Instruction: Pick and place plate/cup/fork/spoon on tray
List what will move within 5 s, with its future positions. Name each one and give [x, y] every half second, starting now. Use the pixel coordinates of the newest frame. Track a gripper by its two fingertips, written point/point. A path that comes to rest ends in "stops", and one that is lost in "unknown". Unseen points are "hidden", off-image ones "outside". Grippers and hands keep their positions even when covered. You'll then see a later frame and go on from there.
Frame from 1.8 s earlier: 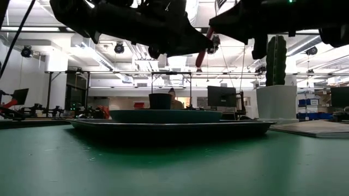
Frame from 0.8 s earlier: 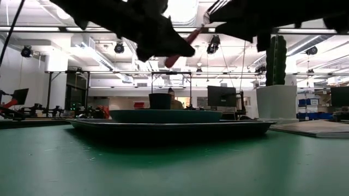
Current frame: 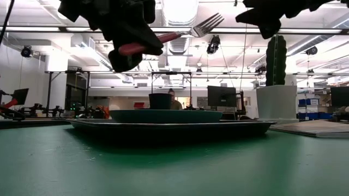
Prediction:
red-handled fork: [171, 36] [169, 41] [167, 42] [168, 41] [173, 50] [200, 88] [212, 107] [202, 115] [198, 120] [201, 125] [202, 125]
robot's left gripper: [160, 51]/[160, 50] [158, 54]/[158, 53] [156, 56]/[156, 55] [158, 55]/[158, 53] [157, 58]/[158, 50] [156, 37]/[156, 25] [159, 20]/[158, 10] [158, 22]/[158, 11] [158, 22]/[158, 12] [153, 31]/[153, 21] [141, 61]/[140, 54]
robot's right gripper: outside/[244, 13] [225, 13]/[221, 24] [206, 10]/[201, 22] [201, 23]/[200, 26] [202, 34]/[202, 34] [227, 63]/[227, 63] [233, 88]/[233, 88] [221, 101]/[221, 101] [217, 107]/[218, 109] [226, 107]/[229, 114] [233, 60]/[233, 66]

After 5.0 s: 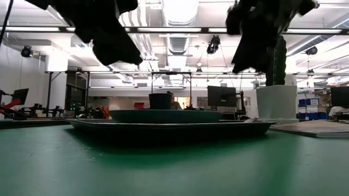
red-handled fork: [202, 125] [202, 125] [202, 125] [202, 125] [197, 125] [195, 125] [195, 125] [195, 125] [194, 125] [192, 125] [189, 125]
robot's left gripper: [141, 61]/[140, 54] [130, 103]/[130, 103] [148, 121]/[148, 121] [146, 123]/[146, 123] [150, 126]/[150, 126] [148, 122]/[148, 122] [146, 125]/[146, 125] [149, 123]/[149, 123] [149, 123]/[149, 123] [149, 123]/[149, 123] [157, 115]/[157, 115]
robot's right gripper: [233, 60]/[233, 66] [248, 44]/[247, 46] [244, 45]/[243, 48] [244, 46]/[243, 48] [244, 47]/[243, 49] [245, 48]/[244, 51] [250, 78]/[249, 80] [250, 98]/[250, 99] [242, 107]/[242, 109] [233, 119]/[233, 120] [234, 115]/[234, 116]

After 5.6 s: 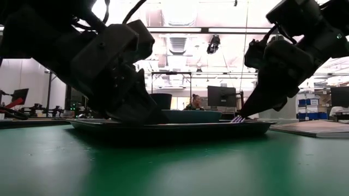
robot's left gripper: [169, 128]/[169, 128] [167, 130]/[167, 130] [167, 128]/[167, 128] [161, 99]/[161, 99] [116, 30]/[116, 30] [91, 26]/[91, 26] [91, 28]/[91, 28] [93, 35]/[93, 35] [94, 44]/[94, 44] [94, 58]/[94, 58] [96, 39]/[96, 39]
robot's right gripper: [233, 107]/[233, 109] [233, 108]/[233, 110] [232, 108]/[232, 110] [236, 101]/[236, 102] [247, 36]/[246, 37] [266, 29]/[264, 30] [280, 32]/[278, 33] [289, 29]/[287, 29] [303, 30]/[300, 30] [286, 39]/[284, 40] [286, 40]/[284, 41]

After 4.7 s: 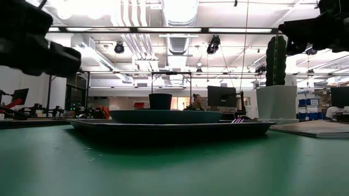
robot's left gripper: [80, 65]/[80, 65] [96, 42]/[96, 42] [100, 26]/[100, 26] [100, 32]/[100, 32] [89, 64]/[89, 64] [86, 31]/[86, 31] [79, 6]/[79, 6] [85, 37]/[85, 37] [83, 36]/[83, 36] [85, 40]/[85, 40] [86, 45]/[86, 45]

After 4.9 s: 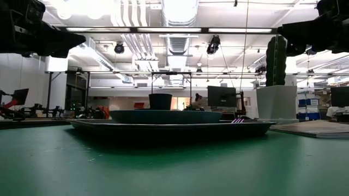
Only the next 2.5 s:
robot's left gripper: [85, 44]/[85, 44] [86, 50]/[86, 50] [87, 56]/[87, 56] [87, 60]/[87, 60] [87, 65]/[87, 65] [87, 68]/[87, 68]

